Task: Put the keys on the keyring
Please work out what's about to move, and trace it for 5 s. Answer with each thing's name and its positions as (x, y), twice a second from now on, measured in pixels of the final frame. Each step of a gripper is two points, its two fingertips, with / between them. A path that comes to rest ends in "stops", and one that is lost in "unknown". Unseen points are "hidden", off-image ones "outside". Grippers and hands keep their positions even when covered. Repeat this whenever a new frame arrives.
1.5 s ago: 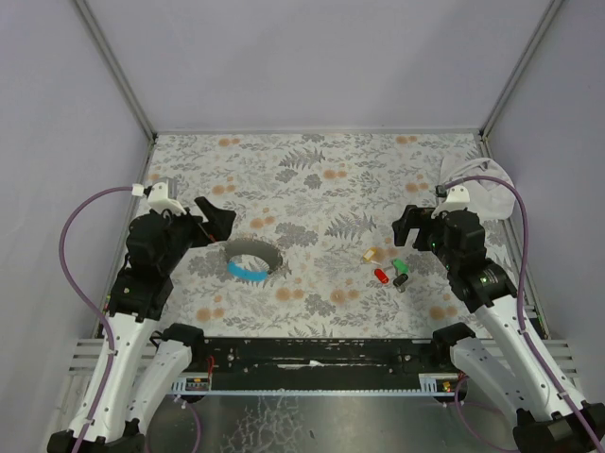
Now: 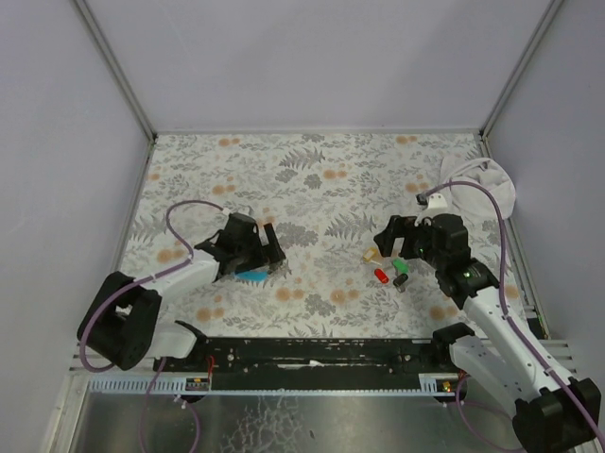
large metal keyring with blue handle: (257, 261) (270, 261) (284, 261) (286, 261) (286, 261) (287, 261) (287, 261) (289, 262) (286, 262) (291, 259) (294, 258)
robot's left gripper: (258, 264)/(284, 256) (287, 259)/(310, 253) (307, 263)/(327, 256) (282, 256)/(300, 248) (268, 261)/(286, 250) (269, 262)/(286, 252) (269, 263)/(287, 252) (274, 264)/(290, 254) (279, 260)/(292, 253) (279, 250)/(288, 250) (288, 253)/(296, 254)
robot's right gripper: (375, 237)/(404, 235) (369, 242)/(397, 239) (362, 246)/(387, 242) (332, 265)/(349, 259) (298, 264)/(306, 260) (305, 265)/(312, 262) (310, 263)/(313, 262) (314, 262)/(314, 262) (308, 249)/(308, 249) (301, 239)/(301, 239) (295, 233)/(295, 233)

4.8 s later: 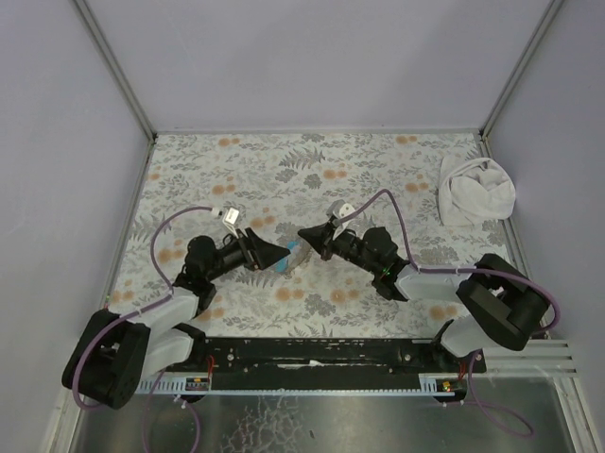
large metal keyring with blue handle: (293, 258) (295, 260) (297, 263) (299, 265) (300, 269) (300, 274) (299, 276) (306, 274) (312, 270) (316, 270) (316, 273)
robot's left gripper: (281, 249)/(289, 250) (296, 258)/(301, 262) (280, 242)/(291, 252) (286, 249)/(293, 257) (293, 253)/(295, 258) (295, 253)/(297, 258) (297, 258)/(297, 259) (301, 252)/(301, 252) (312, 251)/(312, 251) (313, 255)/(313, 255) (314, 259)/(314, 259)
robot's right gripper: (299, 231)/(299, 231) (294, 235)/(294, 235) (294, 242)/(294, 242) (297, 244)/(297, 244) (297, 248)/(297, 248) (296, 255)/(296, 255) (296, 256)/(296, 256) (300, 259)/(301, 251) (317, 263)/(318, 254) (321, 263)/(321, 255) (317, 257)/(316, 249)

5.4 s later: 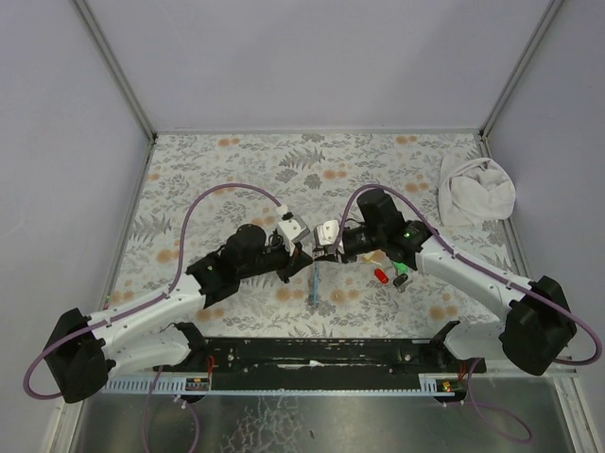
large metal keyring with blue handle: (315, 277) (315, 280) (313, 278) (310, 280) (306, 282) (303, 283) (301, 282) (301, 281) (304, 280) (304, 279) (309, 282)
robot's left gripper: (314, 261)/(314, 261) (314, 262)/(314, 262) (296, 257)/(300, 262) (290, 252)/(294, 258) (296, 257)/(299, 264) (296, 257)/(298, 261) (298, 262)/(299, 263) (299, 262)/(301, 265) (300, 261)/(302, 265) (301, 263)/(301, 263) (307, 262)/(307, 262)
robot's right gripper: (315, 260)/(313, 252) (314, 259)/(314, 258) (313, 256)/(313, 256) (304, 251)/(304, 251) (299, 251)/(299, 251) (298, 257)/(298, 257) (298, 262)/(298, 262) (299, 263)/(299, 263) (300, 262)/(300, 262) (300, 261)/(300, 261) (309, 260)/(309, 251)

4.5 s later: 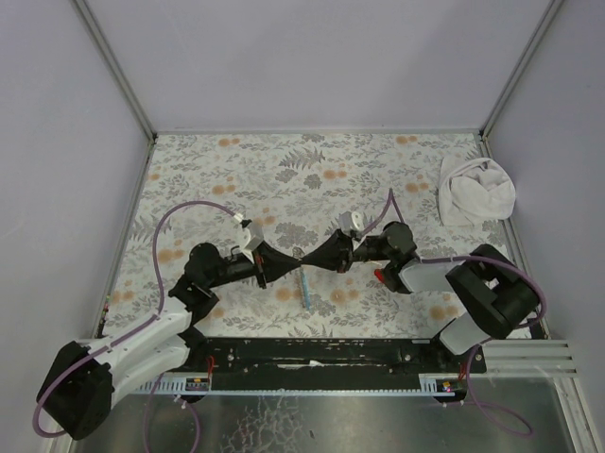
large metal keyring with blue handle: (303, 278) (310, 282) (316, 285) (321, 288) (321, 288) (321, 288) (321, 288) (313, 281) (306, 277) (305, 280) (307, 285)
robot's left gripper: (301, 262)/(301, 262) (309, 262)/(309, 262) (313, 267)/(313, 267) (313, 267)/(313, 267) (314, 268)/(314, 268) (314, 269)/(314, 269) (314, 270)/(314, 270) (305, 265)/(309, 274) (298, 259)/(302, 268) (302, 265)/(304, 270) (303, 267)/(304, 271)
robot's right gripper: (301, 261)/(301, 260) (311, 261)/(310, 252) (315, 266)/(314, 260) (314, 268)/(313, 263) (313, 267)/(312, 264) (312, 268)/(312, 265) (312, 267)/(312, 267) (310, 261)/(310, 261) (307, 262)/(307, 262) (306, 264)/(306, 264) (306, 268)/(306, 268)

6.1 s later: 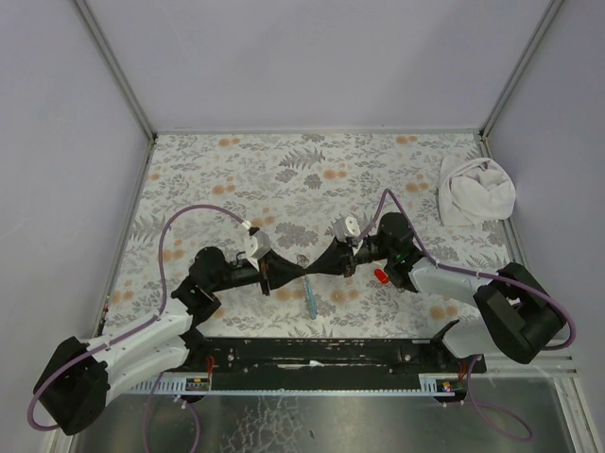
key with yellow tag: hidden hidden hidden (372, 256) (372, 256) hidden hidden hidden hidden hidden (355, 264)
robot's right gripper: (306, 270)/(306, 270) (308, 269)/(307, 259) (327, 253)/(345, 231) (346, 253)/(373, 242) (365, 260)/(394, 256) (373, 269)/(390, 268) (371, 272)/(381, 271) (361, 263)/(378, 259) (354, 264)/(376, 259) (342, 270)/(359, 266) (343, 254)/(357, 249)

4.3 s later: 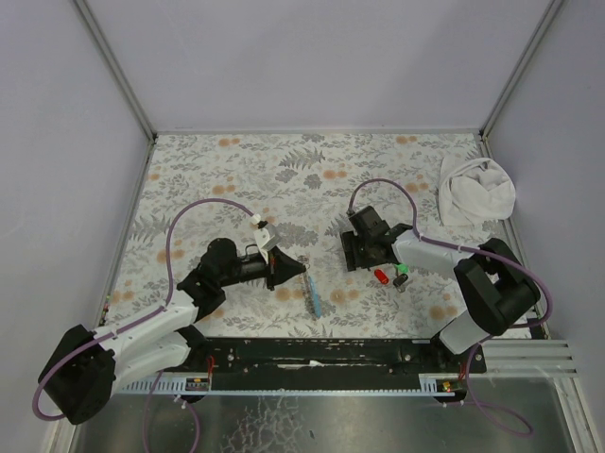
large metal keyring with blue handle: (310, 287) (310, 286) (310, 286) (310, 285) (310, 284) (308, 281) (307, 278) stops
key with yellow tag: hidden (354, 264) (356, 262) (353, 261) (349, 260) (343, 265) stops
robot's left gripper: (307, 269)/(307, 269) (307, 268)/(307, 268) (307, 268)/(307, 268) (307, 268)/(307, 268) (306, 268)/(306, 268) (305, 265)/(305, 265) (303, 261)/(303, 261) stops
robot's right gripper: (348, 267)/(367, 263) (340, 265)/(355, 261) (350, 260)/(359, 254) (348, 260)/(353, 256) (347, 254)/(347, 254) (341, 258)/(341, 258) (338, 262)/(339, 261) (331, 258)/(345, 249) (331, 250)/(347, 242) (336, 261)/(346, 257) (337, 262)/(343, 260)

